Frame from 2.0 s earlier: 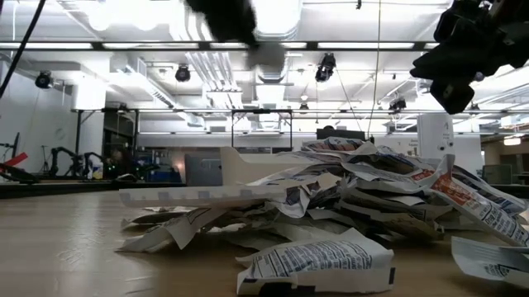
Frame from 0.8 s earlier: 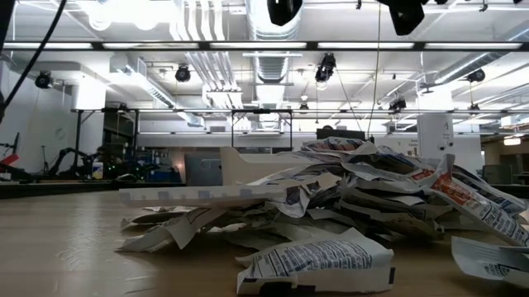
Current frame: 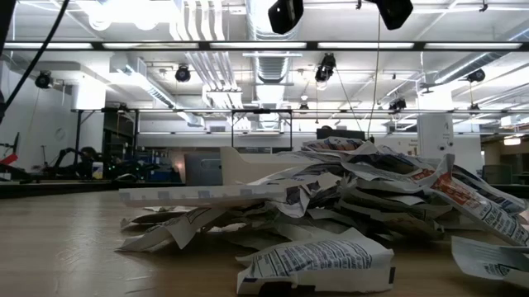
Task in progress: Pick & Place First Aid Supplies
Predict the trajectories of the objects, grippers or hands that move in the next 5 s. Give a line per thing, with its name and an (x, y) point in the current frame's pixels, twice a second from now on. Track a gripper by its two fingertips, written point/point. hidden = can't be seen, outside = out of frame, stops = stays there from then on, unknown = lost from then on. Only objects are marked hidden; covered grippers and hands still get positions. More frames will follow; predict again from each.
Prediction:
small white sachet: hidden hidden hidden (347, 1) (341, 5) (341, 4) (344, 2) hidden hidden hidden (352, 25)
robot's left gripper: outside outside outside outside outside outside outside outside outside outside (306, 17)/(306, 5)
robot's right gripper: outside outside outside outside outside outside outside/(349, 6) outside outside outside (352, 28)/(352, 28)

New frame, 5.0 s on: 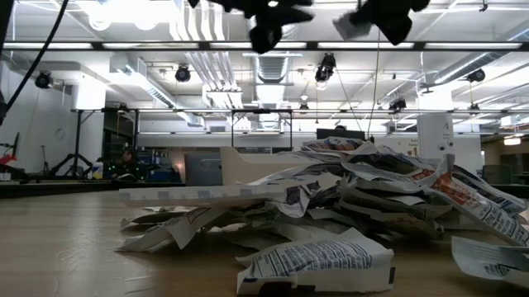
small white sachet: (352, 25) (352, 81) (344, 122) (332, 137) hidden hidden hidden hidden hidden hidden hidden
robot's left gripper: (306, 17)/(306, 5) (268, 91)/(270, 82) (249, 83)/(251, 74) (210, 75)/(210, 65) (197, 81)/(197, 73) (190, 101)/(190, 94) (189, 102)/(189, 95) (190, 102)/(189, 96) (193, 85)/(191, 77) (188, 71)/(186, 63) (193, 60)/(191, 49)
robot's right gripper: (352, 28)/(352, 28) (351, 78)/(351, 78) (344, 125)/(344, 125) (325, 147)/(326, 147) (342, 162)/(342, 162) (339, 170)/(340, 170) (342, 155)/(346, 157) (354, 89)/(356, 92) (383, 42)/(383, 46) (405, 54)/(404, 58) (420, 56)/(418, 63)

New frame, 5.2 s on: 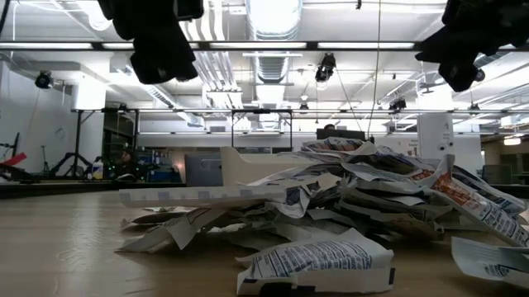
small white sachet: (154, 220) (154, 220) (154, 220) (154, 220) (154, 220) (154, 222) (151, 223) (150, 222) (149, 223) (138, 223) (118, 220)
long white wrapper with grey squares: (208, 196) (208, 196) (208, 196) (208, 196) (208, 196) (216, 196) (214, 201) (211, 201) (211, 204) (210, 209) (202, 210)
crumpled white printed packet: (175, 229) (175, 229) (175, 229) (175, 229) (175, 229) (177, 229) (178, 232) (176, 232) (176, 233) (172, 236) (167, 238)
robot's left gripper: (194, 73)/(193, 60) (182, 123)/(181, 110) (153, 181)/(153, 176) (150, 196)/(151, 193) (155, 197)/(158, 194) (156, 221)/(160, 220) (148, 233)/(152, 234) (153, 224)/(154, 223) (151, 225)/(156, 225) (133, 241)/(138, 243) (108, 243)/(108, 243)
robot's right gripper: (420, 48)/(417, 57) (424, 47)/(421, 56) (428, 42)/(424, 53) stops

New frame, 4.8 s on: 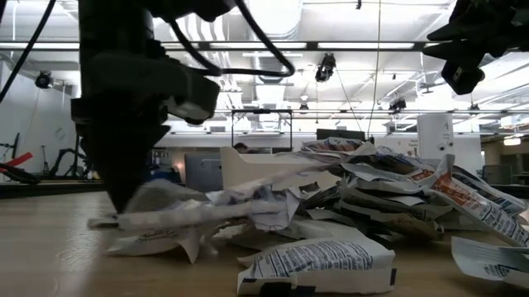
small white sachet: (121, 221) (114, 219) (114, 217) (132, 202) (249, 103) (303, 75) (318, 74) (321, 73) (325, 72) (329, 72) (332, 74)
robot's left gripper: (112, 242)/(113, 244) (116, 231)/(116, 231) (119, 219)/(119, 219) (140, 200)/(140, 200) (254, 103)/(254, 103) (302, 71)/(302, 71) (314, 71)/(314, 71) (313, 72)/(313, 72) (314, 68)/(314, 68) (320, 63)/(320, 63) (321, 62)/(321, 62)
robot's right gripper: (428, 42)/(424, 52) (428, 41)/(423, 53) (428, 42)/(424, 52) (428, 41)/(423, 53) (434, 25)/(427, 40) (410, 23)/(399, 47) (359, 34)/(355, 56) (329, 53)/(331, 69) (326, 65)/(330, 79) (327, 67)/(330, 77) (329, 72)/(329, 72)

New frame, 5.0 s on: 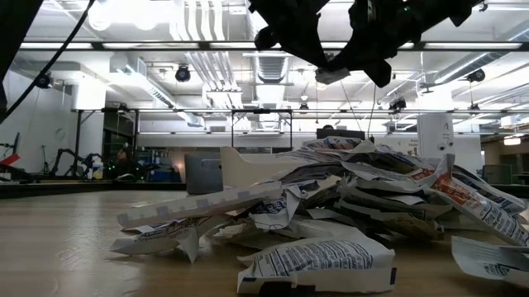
small white sachet: (332, 74) (349, 101) hidden hidden hidden hidden hidden hidden hidden hidden hidden
robot's left gripper: (321, 62)/(321, 62) (289, 68)/(293, 67) (257, 84)/(261, 83) (215, 77)/(218, 75) (206, 86)/(209, 83) (207, 88)/(210, 85) (211, 84)/(213, 81) (219, 73)/(220, 69) (223, 117)/(225, 115) (203, 153)/(199, 153) (185, 186)/(178, 187)
robot's right gripper: (329, 72)/(329, 72) (345, 99)/(345, 99) (341, 121)/(341, 121) (321, 150)/(321, 150) (338, 171)/(338, 171) (334, 169)/(337, 170) (345, 145)/(348, 146) (367, 88)/(369, 90) (389, 60)/(390, 64) (396, 56)/(397, 59) (403, 62)/(403, 67)

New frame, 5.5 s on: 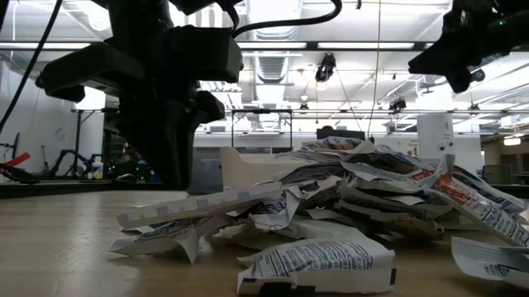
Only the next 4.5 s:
small white sachet: hidden hidden hidden hidden hidden (217, 171) (298, 72) (327, 43) (322, 51) (315, 60)
robot's left gripper: (185, 186)/(178, 187) (193, 183)/(185, 185) (189, 206)/(181, 209) (187, 215)/(179, 217) (181, 220)/(181, 221) (217, 170)/(217, 170) (307, 55)/(307, 55) (317, 44)/(317, 44) (312, 50)/(312, 50) (305, 57)/(305, 57)
robot's right gripper: (408, 67)/(408, 71) (410, 77)/(410, 83) (410, 78)/(410, 83) (410, 77)/(409, 82) (409, 76)/(409, 81) (409, 74)/(409, 81) (411, 54)/(409, 59) (397, 40)/(391, 53) (357, 41)/(353, 57) (322, 54)/(321, 70)

